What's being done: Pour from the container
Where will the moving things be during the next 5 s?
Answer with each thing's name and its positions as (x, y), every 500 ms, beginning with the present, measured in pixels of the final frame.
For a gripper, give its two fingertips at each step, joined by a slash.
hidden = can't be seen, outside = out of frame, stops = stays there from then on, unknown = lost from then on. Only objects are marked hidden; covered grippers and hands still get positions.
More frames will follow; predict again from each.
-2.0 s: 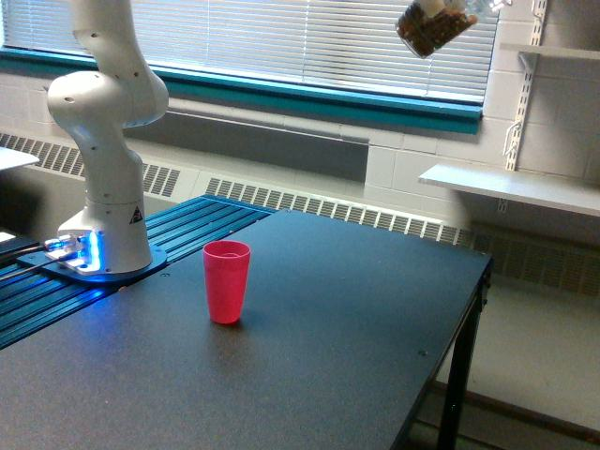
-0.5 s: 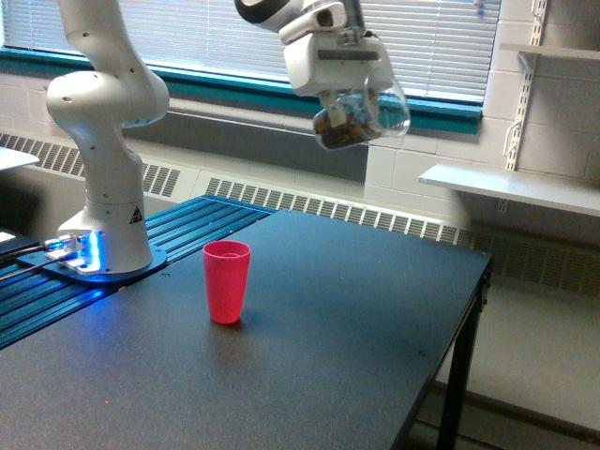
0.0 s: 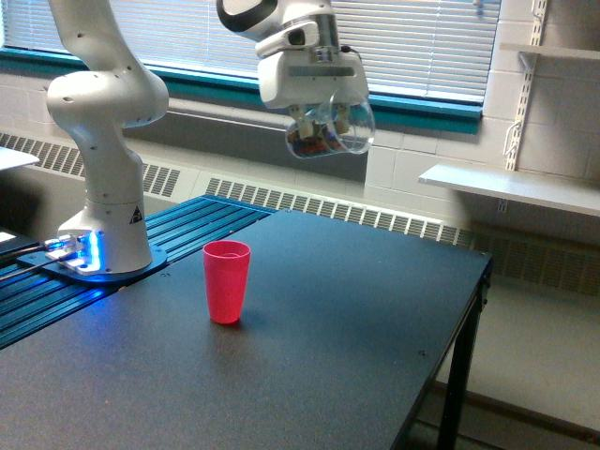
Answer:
clear plastic cup: (330, 124) (308, 131) (286, 143) (270, 154) (263, 162) (261, 168) (260, 174) (263, 174) (272, 178) (278, 187) (273, 178)
brown almonds: (314, 141) (296, 144) (280, 152) (266, 161) (260, 167) (262, 173) (263, 178) (266, 178) (275, 185) (280, 221) (278, 255)
white robot gripper: (306, 136)/(342, 130) (282, 141)/(320, 136) (259, 153)/(300, 149) (245, 162)/(287, 156) (240, 167)/(283, 161) (241, 171)/(283, 164) (243, 175)/(284, 167) (247, 174)/(289, 166) (259, 176)/(298, 166) (265, 182)/(305, 173) (259, 175)/(299, 167)

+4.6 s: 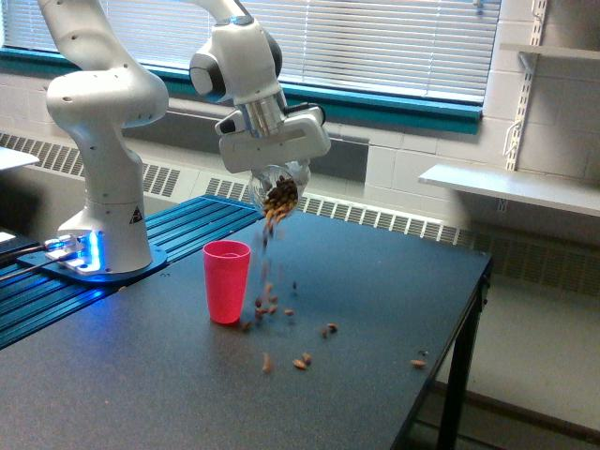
clear plastic cup: (279, 188) (271, 176) (265, 160) (260, 154) (251, 158) (235, 151) (224, 164) (213, 186) (200, 196) (200, 203) (201, 209)
brown almonds: (280, 230) (278, 262) (276, 282) (275, 285) (271, 288) (267, 288) (264, 291) (262, 297) (258, 300) stops
white robot gripper: (266, 184)/(306, 175) (257, 173)/(297, 165) (250, 160)/(290, 151) (246, 153)/(286, 146) (236, 156)/(277, 150) (221, 149)/(262, 143) (211, 161)/(253, 157) (202, 181)/(243, 181) (190, 192)/(230, 193) (188, 198)/(230, 198) (187, 204)/(229, 202)

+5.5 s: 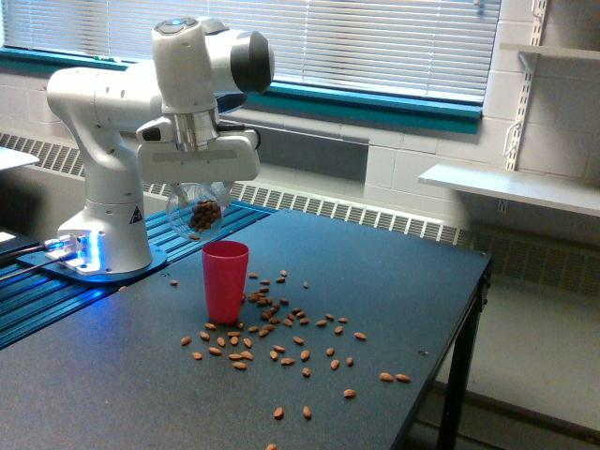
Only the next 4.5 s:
clear plastic cup: (199, 208) (196, 204) (199, 206) (206, 209) (212, 209) (218, 207) stops
brown almonds: (258, 304) (257, 303) (257, 303) (259, 304) (258, 311) (254, 324) (256, 333) (258, 336) stops
white robot gripper: (185, 203)/(226, 202) (182, 200)/(223, 198) (184, 202)/(226, 200) (188, 203)/(231, 202) (193, 202)/(237, 200) (199, 200)/(242, 198) stops

